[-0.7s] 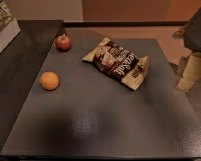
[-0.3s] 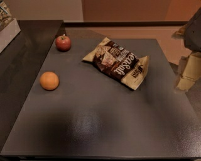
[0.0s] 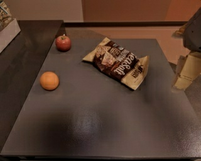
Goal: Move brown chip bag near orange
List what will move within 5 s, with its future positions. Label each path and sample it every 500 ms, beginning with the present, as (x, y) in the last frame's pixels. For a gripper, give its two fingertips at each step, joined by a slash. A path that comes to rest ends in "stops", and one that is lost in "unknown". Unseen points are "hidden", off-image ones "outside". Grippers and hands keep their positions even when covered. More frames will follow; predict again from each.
robot gripper: (176, 91)/(174, 36) (161, 81)/(166, 33) (145, 71)/(157, 32) (131, 63)/(146, 31) (119, 61)/(134, 34) (112, 62)/(127, 38) (109, 62)/(124, 41) (108, 63)/(122, 44) (108, 64)/(120, 48) (109, 64)/(117, 53) (109, 59)/(114, 53)

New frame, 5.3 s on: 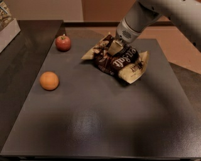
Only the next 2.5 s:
brown chip bag: (117, 59) (110, 59) (103, 59) (98, 60) (95, 61) (95, 61)
robot gripper: (110, 56)/(113, 52) (102, 56)/(106, 52) (95, 57)/(99, 53) (90, 57)/(94, 53) (89, 58)/(92, 54) (88, 59)/(92, 55)

